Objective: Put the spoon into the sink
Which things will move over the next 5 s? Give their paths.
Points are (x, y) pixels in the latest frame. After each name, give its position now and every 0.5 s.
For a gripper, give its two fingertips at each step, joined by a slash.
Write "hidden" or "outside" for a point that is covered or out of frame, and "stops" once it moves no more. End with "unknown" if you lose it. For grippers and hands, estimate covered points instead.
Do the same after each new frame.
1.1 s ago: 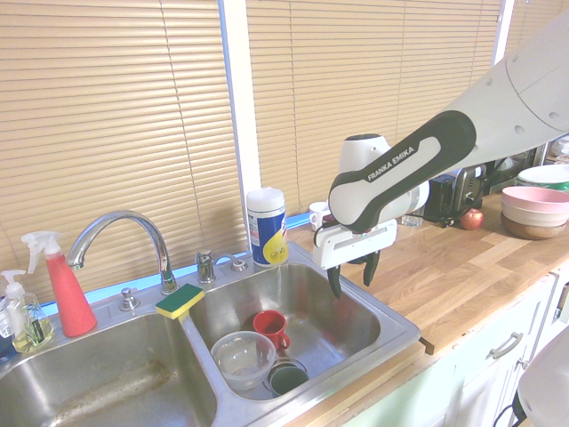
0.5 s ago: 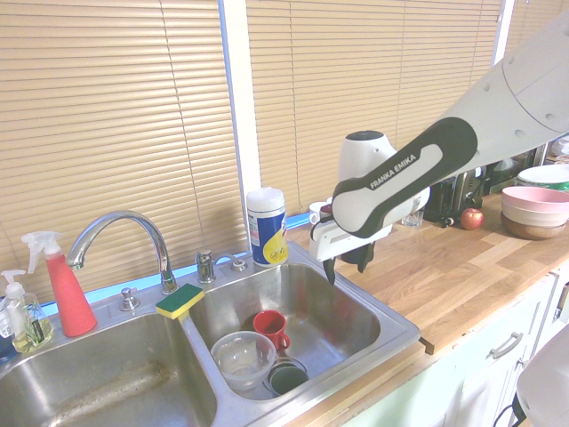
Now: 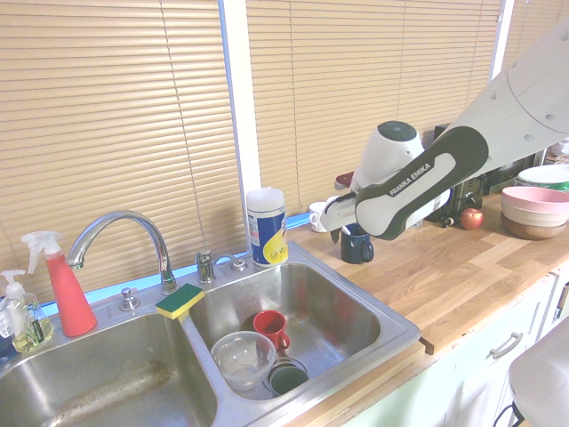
white-handled spoon: (352, 239) (352, 239) (352, 239) (352, 239) (352, 239) (352, 239) (352, 238) (351, 237) (350, 236) (346, 222) (351, 206)
robot gripper: (335, 243)/(361, 234) (337, 230)/(362, 222) (333, 227)/(357, 218) (333, 229)/(356, 219) (335, 232)/(356, 220) (337, 231)/(356, 218) (340, 229)/(354, 219) (342, 226)/(351, 220) (345, 223)/(349, 221) (341, 208)/(344, 206) (347, 192)/(350, 189)

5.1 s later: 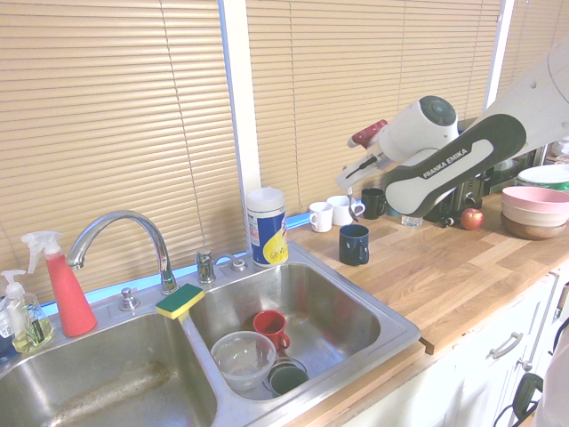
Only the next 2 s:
white-handled spoon: (352, 204) (326, 238) (314, 279) (309, 310) (303, 322)
robot gripper: (348, 189)/(351, 187) (317, 228)/(320, 225) (300, 273)/(303, 270) (293, 304)/(295, 301) (286, 316)/(288, 312)

